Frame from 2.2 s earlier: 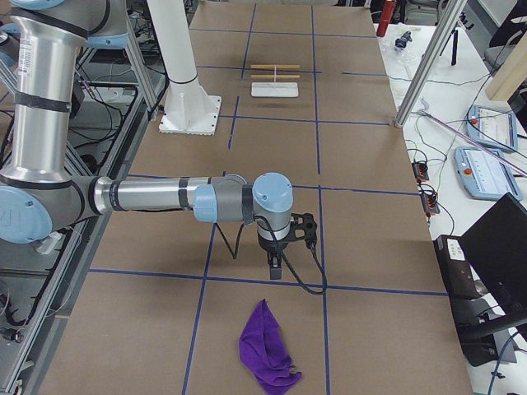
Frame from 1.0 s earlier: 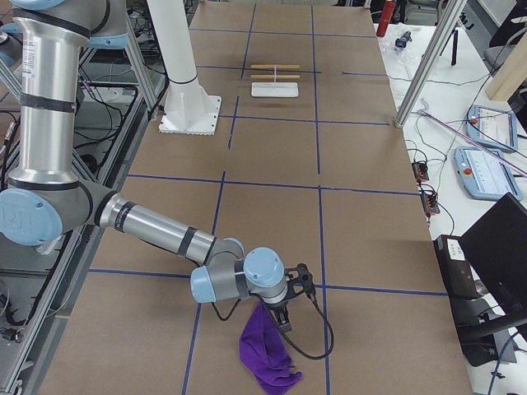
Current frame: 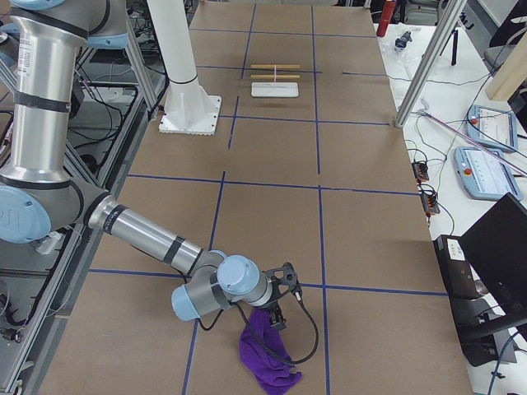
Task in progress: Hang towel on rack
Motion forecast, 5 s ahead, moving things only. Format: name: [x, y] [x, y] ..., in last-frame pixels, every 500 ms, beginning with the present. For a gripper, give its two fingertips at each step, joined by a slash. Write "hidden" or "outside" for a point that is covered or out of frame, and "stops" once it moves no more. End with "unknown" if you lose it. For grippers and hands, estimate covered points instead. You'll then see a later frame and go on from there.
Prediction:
purple towel: [267, 351] [267, 351] [268, 351] [269, 352] [272, 351] [281, 347] [289, 328] [301, 239] [303, 195] [306, 151] [300, 126]
robot's left gripper: outside outside outside outside outside outside outside outside/[314, 2] [324, 14]/[322, 19] [317, 38]/[324, 39] [312, 54]/[321, 54]
robot's right gripper: [274, 291]/[283, 320] [258, 319]/[269, 345] [251, 340]/[263, 364] [252, 346]/[263, 369] [257, 353]/[263, 366] [275, 344]/[275, 344] [297, 295]/[297, 295] [302, 219]/[302, 219] [306, 162]/[306, 162] [310, 119]/[310, 119] [300, 83]/[300, 83]

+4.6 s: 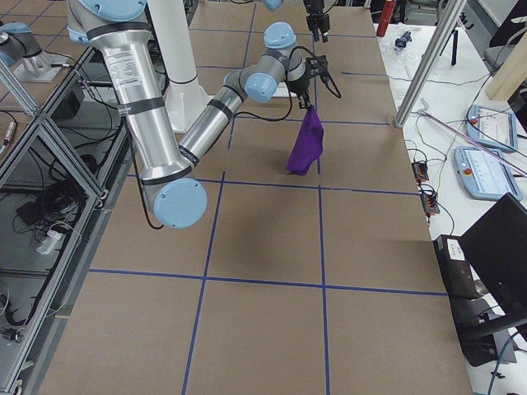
purple towel: [306, 143] [299, 123] [291, 103] [286, 92] [284, 89] [283, 87] [284, 88] [284, 88] [284, 88] [284, 86] [289, 75]
robot's left gripper: [317, 41]/[324, 42] [311, 55]/[320, 56] [300, 66]/[308, 67] [290, 73]/[299, 75] [290, 73]/[298, 75] [288, 75]/[296, 77] [290, 76]/[292, 77] [291, 76]/[292, 76] [290, 74]/[291, 74] [291, 59]/[292, 59] [295, 49]/[295, 49]
robot's right gripper: [310, 111]/[310, 112] [298, 80]/[298, 80] [289, 64]/[289, 64] [284, 57]/[284, 57] [282, 56]/[282, 56] [281, 54]/[282, 54] [281, 54]/[281, 54] [281, 55]/[281, 55] [276, 54]/[284, 67] [292, 91]/[303, 108] [304, 144]/[320, 157]

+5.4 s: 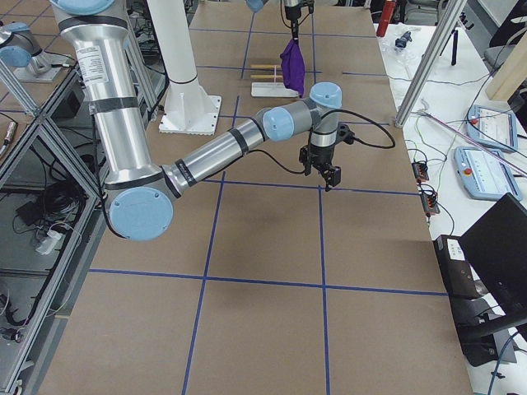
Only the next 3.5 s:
purple towel: [293, 67] [294, 73] [294, 77] stops
robot's left gripper: [296, 44]/[296, 45] [296, 42]/[295, 46] [308, 19]/[304, 28] outside outside outside stops
robot's right gripper: [308, 178]/[327, 193] [302, 200]/[319, 218] [296, 221]/[308, 245] [287, 237]/[293, 265] [286, 242]/[290, 270] stops

